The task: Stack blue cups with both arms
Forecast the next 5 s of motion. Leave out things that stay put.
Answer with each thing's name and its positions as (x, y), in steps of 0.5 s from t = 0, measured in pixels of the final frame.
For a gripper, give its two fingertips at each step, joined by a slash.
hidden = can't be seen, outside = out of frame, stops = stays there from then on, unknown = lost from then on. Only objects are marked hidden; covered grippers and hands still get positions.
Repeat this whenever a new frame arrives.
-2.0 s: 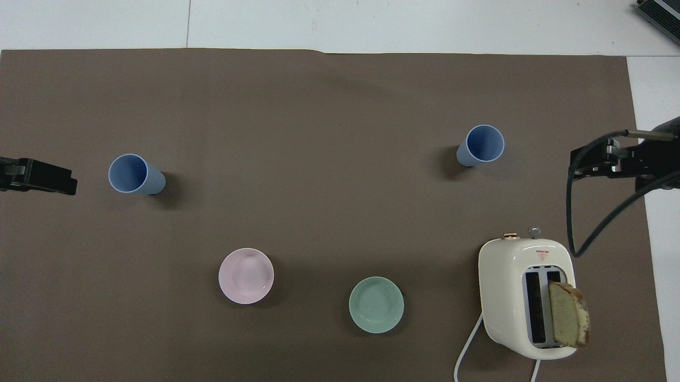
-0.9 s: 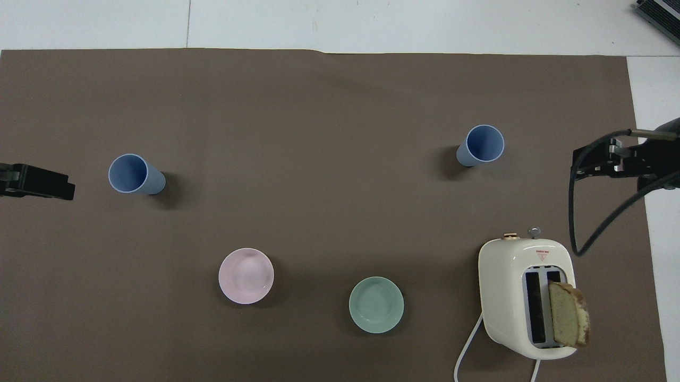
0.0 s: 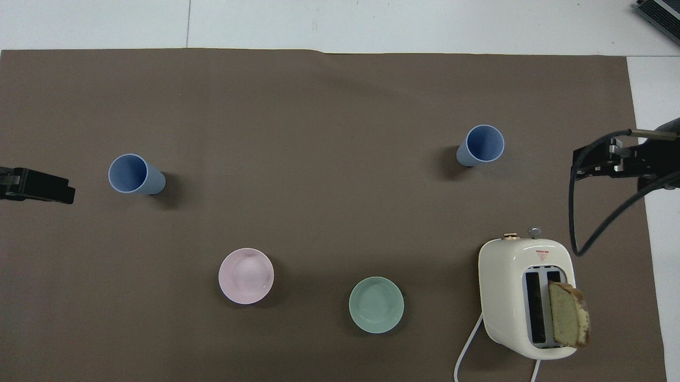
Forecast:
blue cup: (136, 175) (136, 175) (136, 175) (136, 175) (136, 175) (136, 175) (137, 174) (135, 163) (160, 155) (288, 172) (310, 179)
robot's left gripper: (66, 194)/(0, 190) (72, 188)/(8, 185) (83, 166)/(29, 168) (97, 156)/(50, 163) (122, 166)/(80, 176) (135, 173)/(97, 182) (125, 178)/(114, 180) (115, 166)/(113, 167) (175, 161)/(173, 161) (277, 183)/(275, 183) (303, 191)/(301, 192)

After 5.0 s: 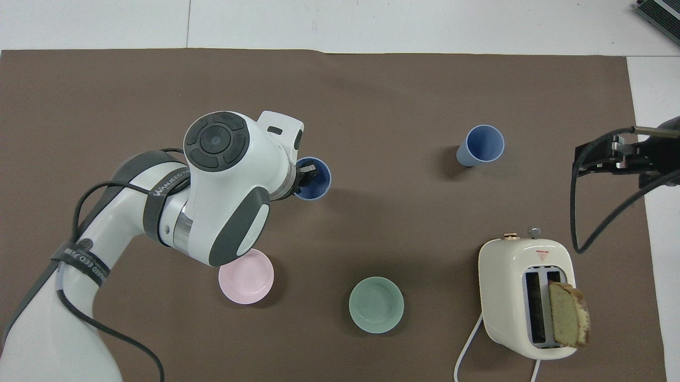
blue cup: (480, 145) (480, 145) (480, 145) (480, 145) (480, 145) (480, 145) (486, 144) (486, 147) (470, 158) (403, 170) (348, 173)
robot's left gripper: (303, 191)/(301, 192) (304, 196)/(302, 197) (314, 188)/(286, 202) (278, 162)/(237, 179) (186, 168)/(136, 177) (132, 185)/(80, 180) (63, 184)/(0, 180) (58, 189)/outside (67, 190)/(4, 185) stops
robot's right gripper: (639, 182)/(576, 171) (639, 173)/(576, 164) (592, 139)/(540, 133) (555, 134)/(512, 129) (534, 143)/(494, 139) (518, 149)/(492, 147) (507, 143)/(505, 143) (516, 144)/(514, 144) (497, 160)/(495, 160) (421, 178)/(418, 177) (359, 172)/(356, 171)

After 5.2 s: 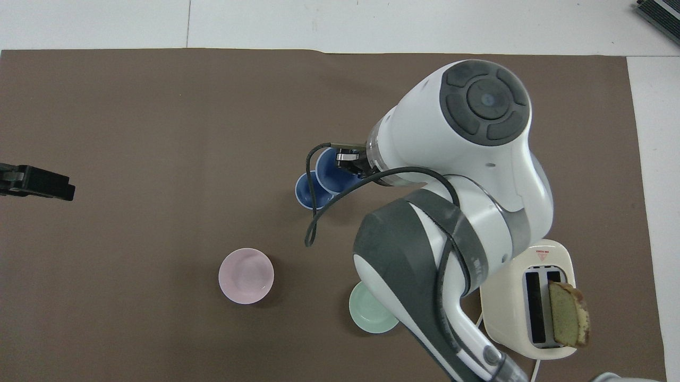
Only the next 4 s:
blue cup: (337, 172) (308, 175) (311, 178) (313, 185) stops
robot's right gripper: (350, 172)/(348, 172) (332, 177)/(330, 176) (335, 183)/(333, 183) (335, 183)/(333, 183) (345, 183)/(326, 181) (430, 171)/(381, 160) (555, 168)/(499, 154) (631, 185)/(568, 175) (643, 184)/(579, 176)

